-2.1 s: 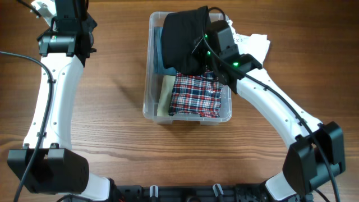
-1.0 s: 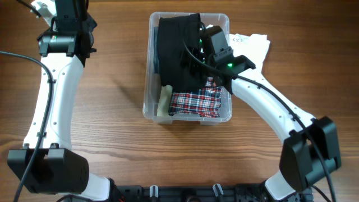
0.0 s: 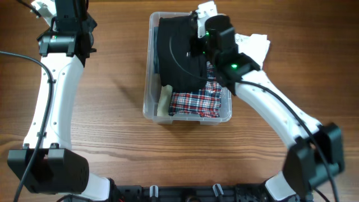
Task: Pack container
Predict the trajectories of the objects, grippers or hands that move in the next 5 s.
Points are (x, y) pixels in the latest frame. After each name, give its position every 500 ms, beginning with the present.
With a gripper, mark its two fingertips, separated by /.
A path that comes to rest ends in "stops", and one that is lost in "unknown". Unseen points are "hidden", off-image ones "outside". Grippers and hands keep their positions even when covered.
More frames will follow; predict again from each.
white printed folded shirt: (248, 56) (248, 56) (248, 56) (248, 56) (248, 56) (248, 56) (248, 56) (248, 56) (249, 55) (252, 53) (251, 48)
robot's right gripper: (193, 28)/(193, 28) (185, 41)/(185, 41) (188, 36)/(189, 36) (196, 52)/(196, 52) (195, 54)/(195, 54) (256, 40)/(256, 40) (257, 50)/(276, 56) (243, 69)/(266, 76) (243, 68)/(257, 73) (249, 70)/(250, 70) (270, 44)/(271, 44)

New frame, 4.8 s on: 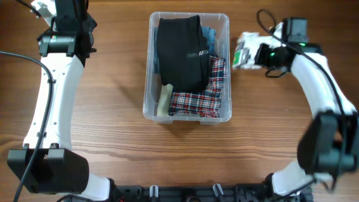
white printed folded shirt: (254, 51) (247, 45) (213, 57) (191, 80) (188, 87) (189, 89) (190, 90) (190, 91) (190, 91) (189, 92) (187, 93)
robot's right gripper: (259, 57)/(260, 57) (253, 55)/(255, 56) (217, 71)/(219, 71) (197, 90)/(199, 90) (199, 100)/(205, 98) (202, 97)/(220, 91) (203, 72)/(205, 71) (200, 96)/(201, 96) (198, 91)/(198, 91) (188, 99)/(189, 99) (183, 104)/(183, 104)

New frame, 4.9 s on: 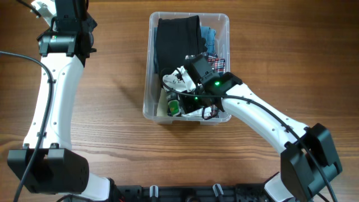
robot's right gripper: (183, 104)/(184, 104) (184, 96)/(184, 96) (195, 83)/(196, 83) (192, 75)/(193, 75) (195, 71)/(195, 71) (247, 82)/(251, 81) (314, 178)/(336, 163) (323, 200)/(349, 170) (231, 142)/(249, 116) (215, 126)/(230, 113) (211, 128)/(227, 117)

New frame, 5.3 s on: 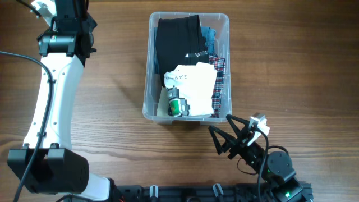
robot's left gripper: (49, 38)/(75, 17) (49, 38)/(75, 17) (49, 38)/(75, 17) (49, 38)/(75, 17) (49, 38)/(75, 17) (50, 37)/(76, 17) (30, 32)/(64, 4) (43, 98)/(73, 76) (78, 108)/(102, 99) (94, 105)/(122, 104) (98, 108)/(126, 107)
robot's right gripper: (211, 127)/(226, 117) (210, 125)/(228, 115) (231, 113)/(260, 102) (242, 110)/(273, 99) stops

